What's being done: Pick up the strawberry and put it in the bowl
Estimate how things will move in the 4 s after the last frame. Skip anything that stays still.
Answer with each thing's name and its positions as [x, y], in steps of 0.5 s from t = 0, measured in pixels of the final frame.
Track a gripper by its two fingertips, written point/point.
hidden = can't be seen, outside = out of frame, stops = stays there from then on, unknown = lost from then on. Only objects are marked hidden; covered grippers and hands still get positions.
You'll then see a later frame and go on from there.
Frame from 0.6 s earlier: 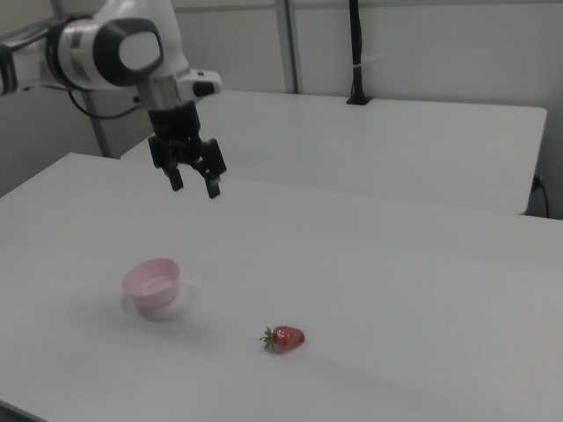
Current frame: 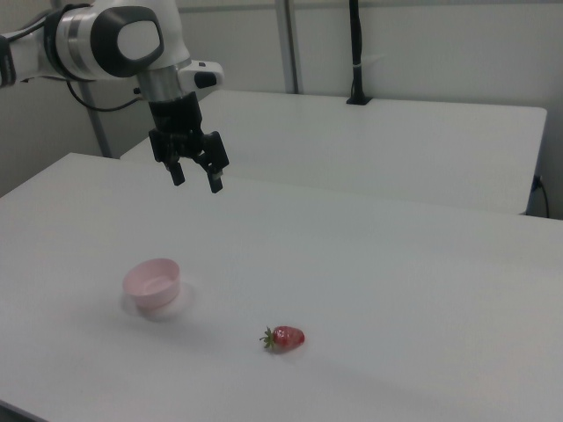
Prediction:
red strawberry: [284, 338] [284, 338] [284, 338] [284, 337] [283, 337] [284, 335] [273, 325] [223, 307] [172, 288]
gripper: [218, 191]/[183, 184] [231, 207]/[205, 195] [279, 275]/[256, 255] [302, 333]/[283, 307] [301, 352]/[286, 327] [300, 346]/[292, 333] [301, 326]/[293, 314] [216, 252]/[208, 244] [169, 258]/[159, 250]

